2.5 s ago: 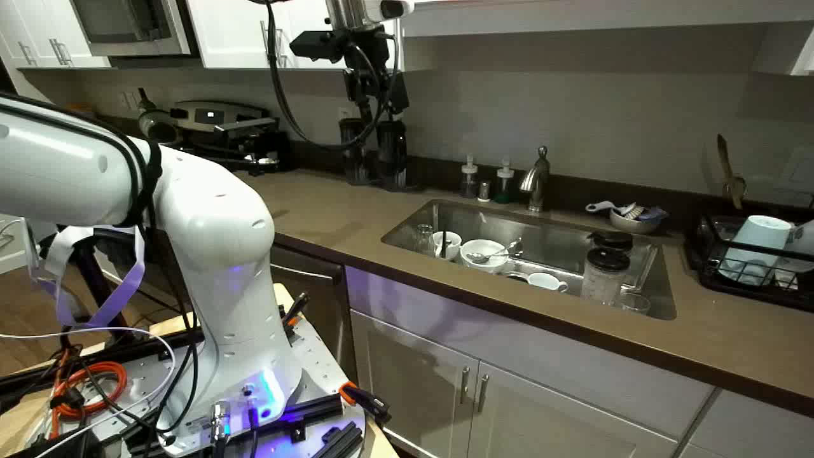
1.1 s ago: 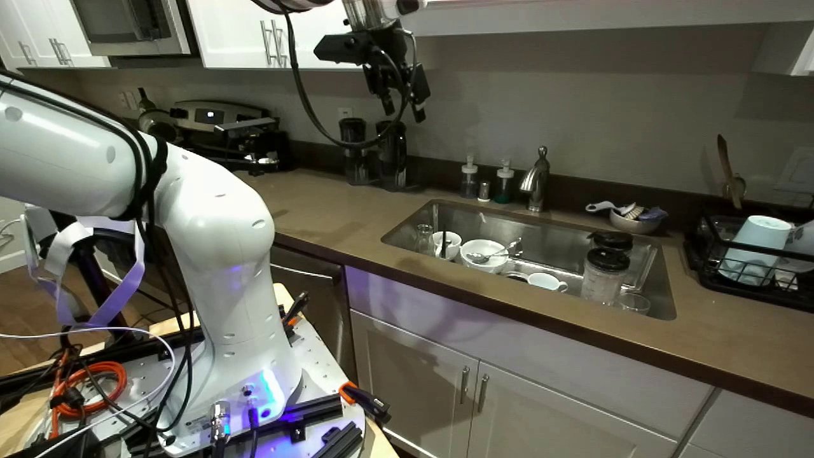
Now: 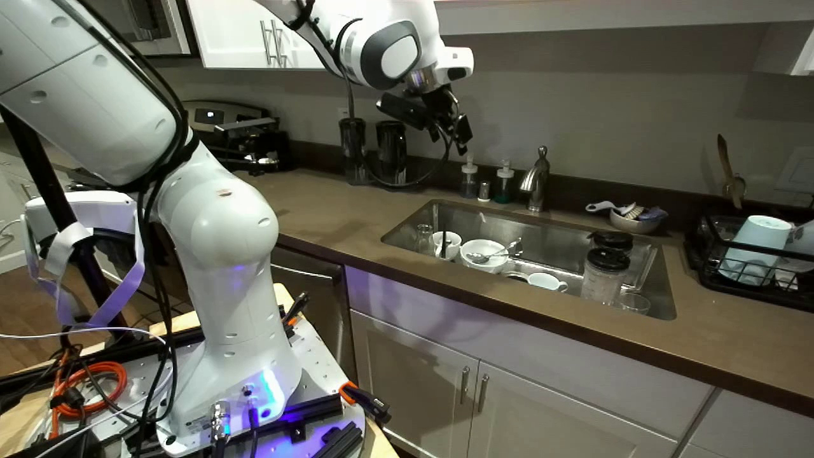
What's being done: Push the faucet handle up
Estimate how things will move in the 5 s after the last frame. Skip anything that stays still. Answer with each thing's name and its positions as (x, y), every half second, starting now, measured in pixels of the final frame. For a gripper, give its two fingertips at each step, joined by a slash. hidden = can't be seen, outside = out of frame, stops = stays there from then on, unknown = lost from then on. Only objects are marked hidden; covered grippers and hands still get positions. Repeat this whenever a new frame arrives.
gripper: (462, 153)/(438, 141) (467, 147)/(442, 136) (479, 140)/(455, 128) (500, 132)/(476, 122) (530, 134)/(505, 125) (529, 146)/(505, 137) (527, 151)/(511, 145) (521, 145)/(518, 144) (530, 147)/(530, 147) (537, 153)/(537, 153) (540, 156)/(540, 156)

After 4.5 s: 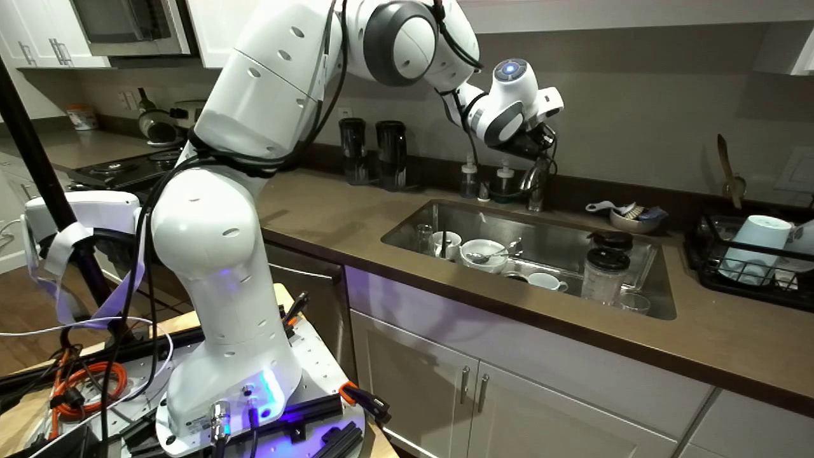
gripper: (537, 152)/(537, 152) (539, 156)/(539, 156) (544, 158)/(544, 158) (549, 156)/(549, 156) (552, 145)/(552, 145) (559, 149)/(559, 149) (549, 154)/(549, 154) (547, 157)/(546, 157) (538, 157)/(537, 157) (538, 154)/(538, 154) (541, 152)/(540, 152)

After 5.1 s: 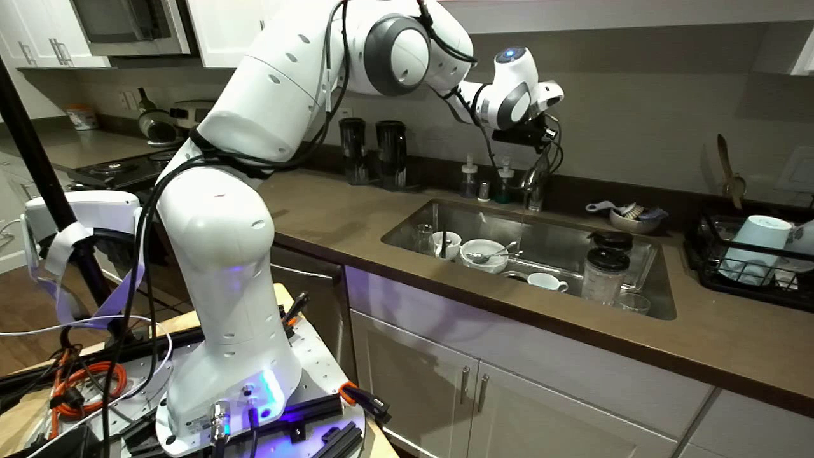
gripper: (541, 152)/(541, 152) (544, 154)/(544, 154) (547, 151)/(547, 151) (549, 147)/(548, 147) (549, 146)/(549, 146) (560, 137)/(560, 137) (550, 137)/(550, 137) (540, 141)/(540, 141) (529, 141)/(528, 141) (498, 149)/(498, 149) (475, 150)/(475, 150)

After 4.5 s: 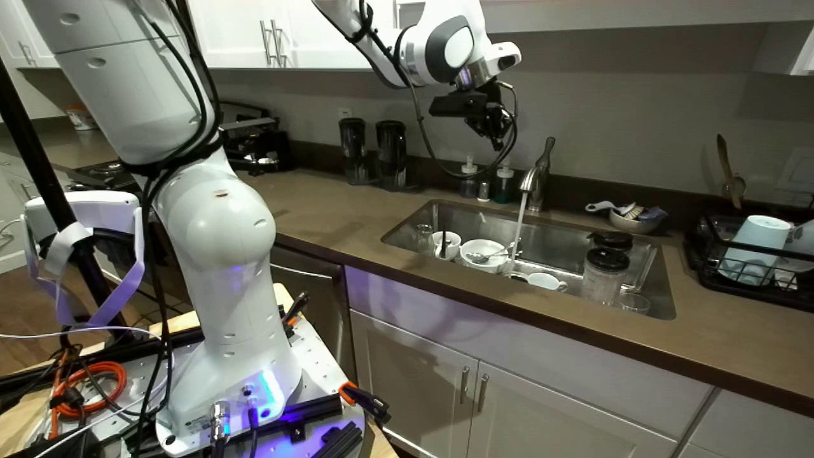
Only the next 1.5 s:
gripper: (501, 149)/(500, 149) (476, 150)/(476, 150) (468, 150)/(457, 149) (461, 143)/(437, 139)

